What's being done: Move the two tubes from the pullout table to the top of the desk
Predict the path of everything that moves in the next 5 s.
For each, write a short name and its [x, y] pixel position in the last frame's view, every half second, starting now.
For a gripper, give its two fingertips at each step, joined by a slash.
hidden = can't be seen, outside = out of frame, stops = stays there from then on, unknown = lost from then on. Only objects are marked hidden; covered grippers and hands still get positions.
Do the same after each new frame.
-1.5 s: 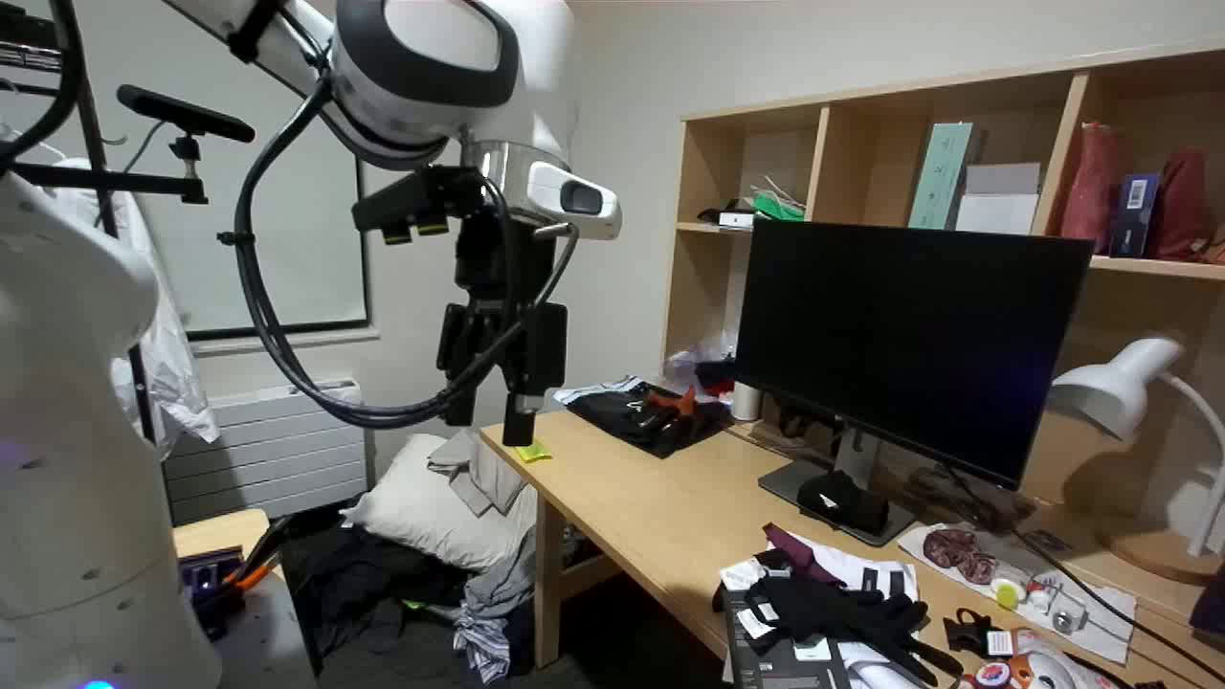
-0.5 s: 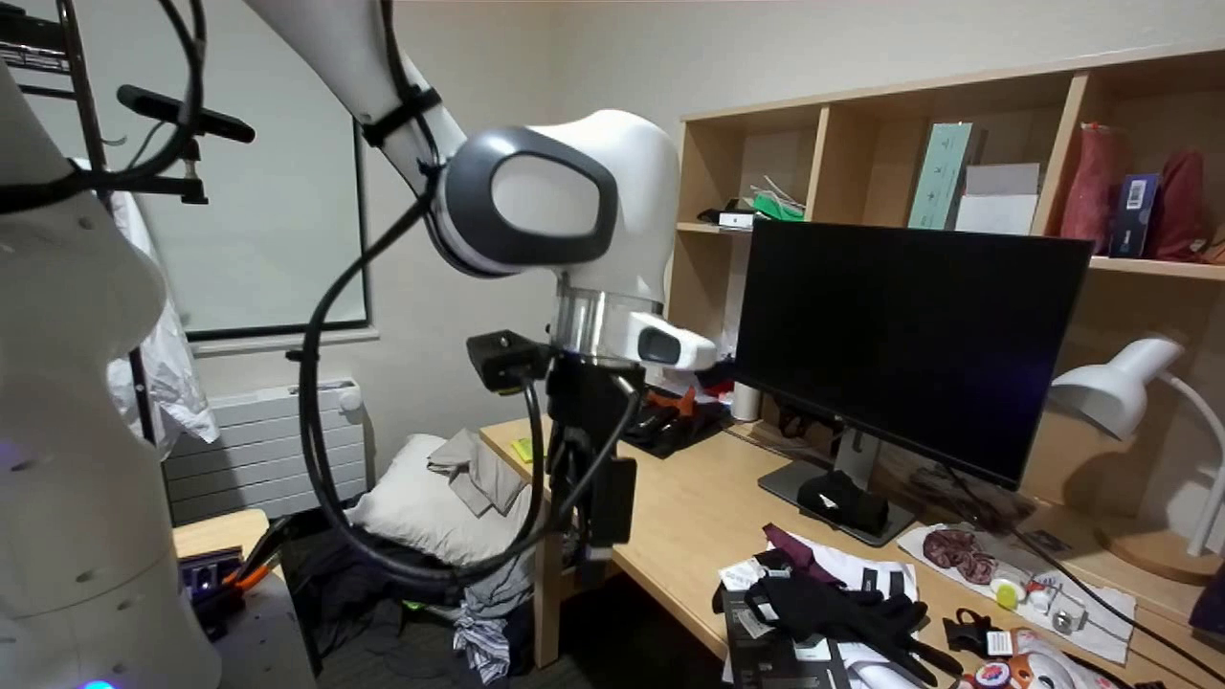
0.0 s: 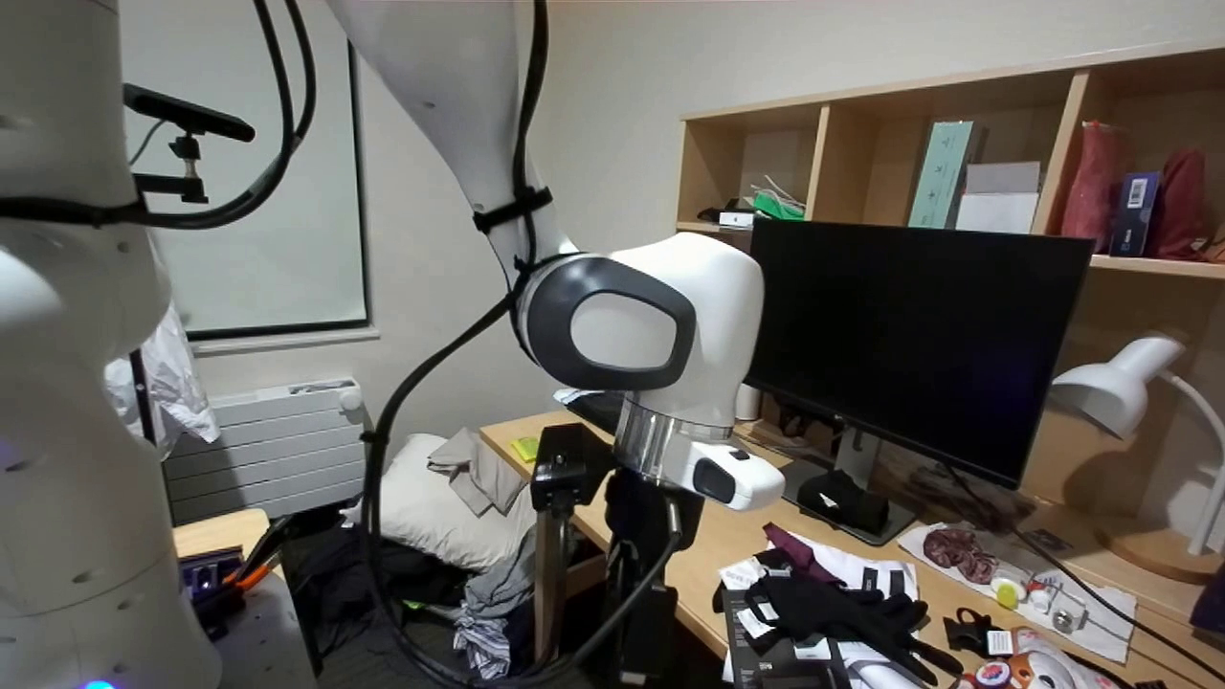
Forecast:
gripper: outside/[611, 628] outside/[631, 634] outside outside outside outside outside outside outside outside outside

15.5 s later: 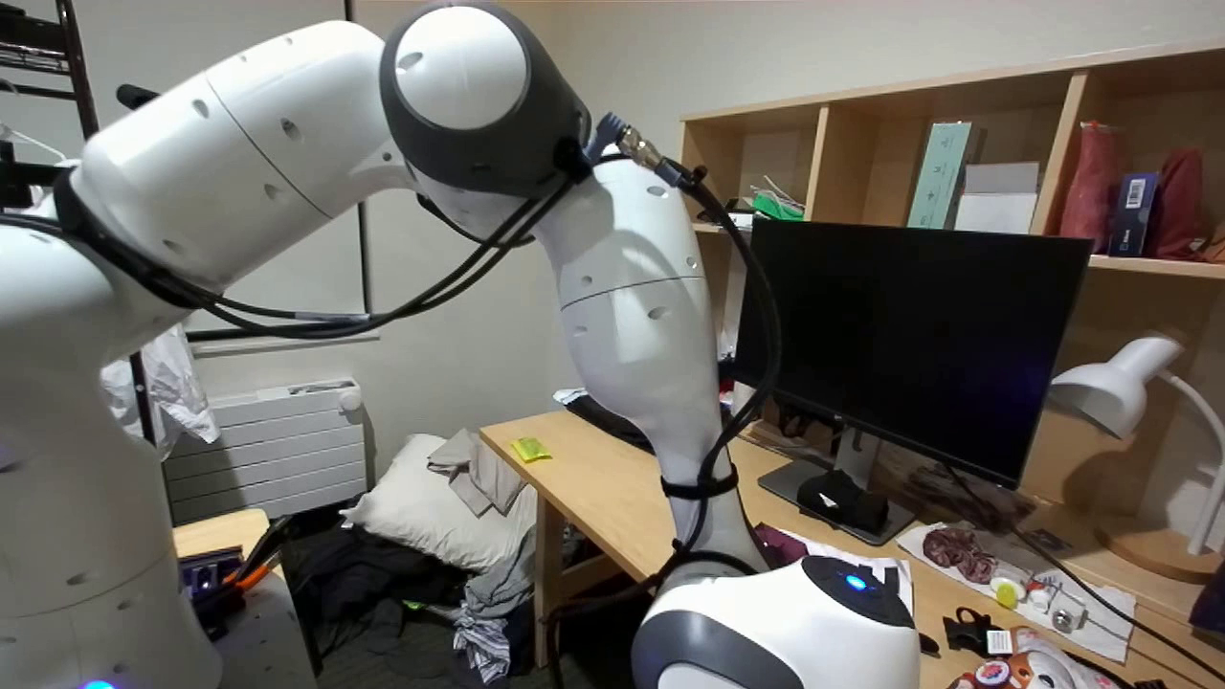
small white tube: hidden hidden hidden hidden hidden hidden hidden [699, 522] [699, 526] [692, 509] [674, 500]
gripper: outside outside outside outside outside outside [867, 633]/[876, 627] [716, 532]/[721, 527] [692, 525]/[697, 520] [687, 515]/[691, 510] [671, 501]/[675, 496]

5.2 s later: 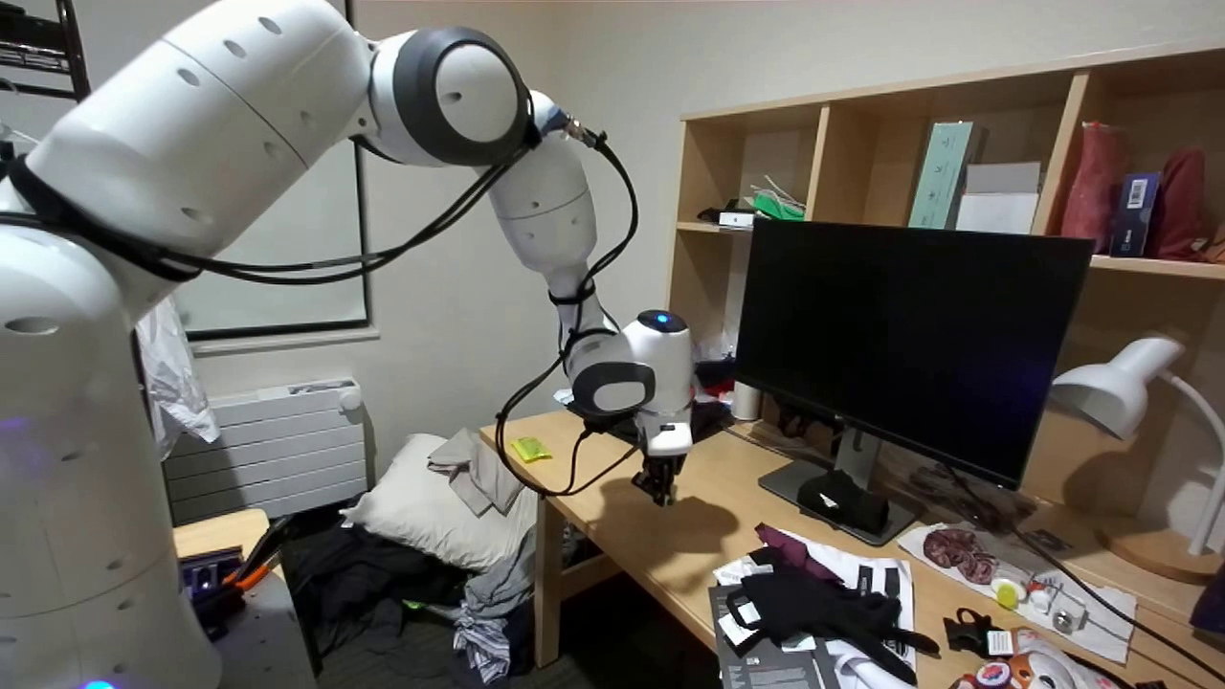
flat grey box: [775, 649] [775, 649] [775, 649] [775, 649] [775, 649] [775, 649] [776, 648] [783, 644] [791, 639] stops
gripper: [659, 502]/[663, 498] [652, 501]/[659, 494] [651, 505]/[671, 482] [674, 487]/[699, 451] [693, 526]/[732, 486] [719, 661]/[781, 622] outside outside/[779, 682] outside/[789, 670] [724, 687]/[788, 648] outside

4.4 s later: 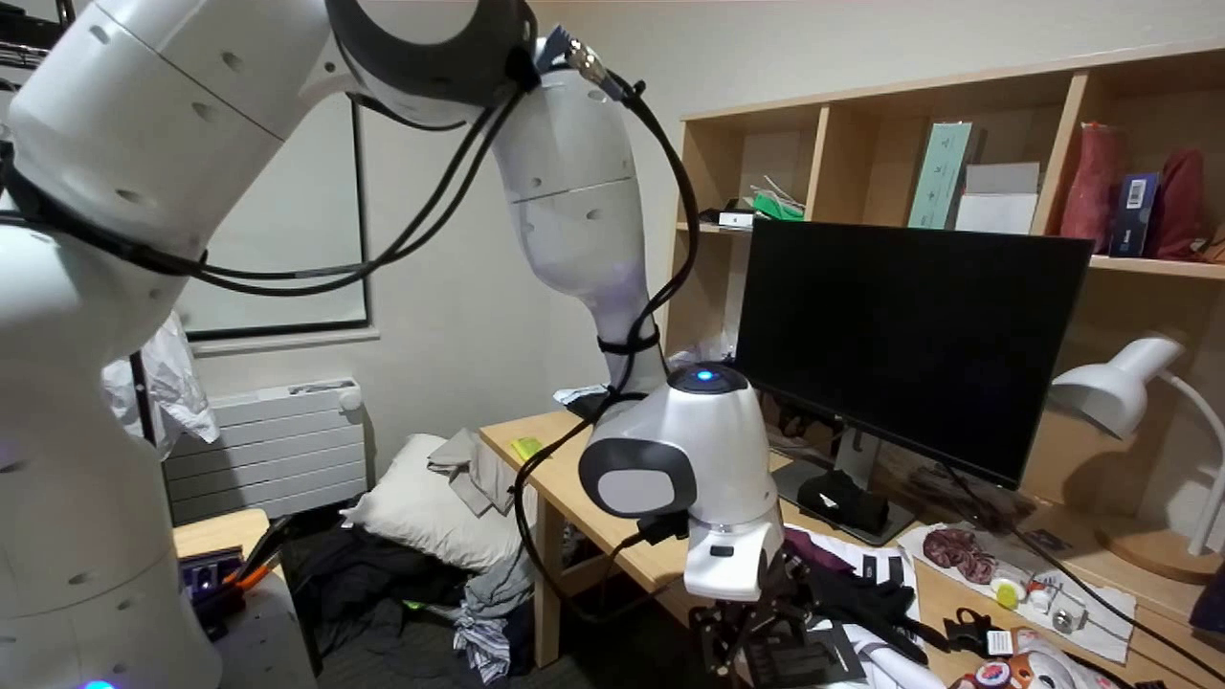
gripper: [734, 680]/[796, 641] outside outside outside outside outside outside outside outside outside outside

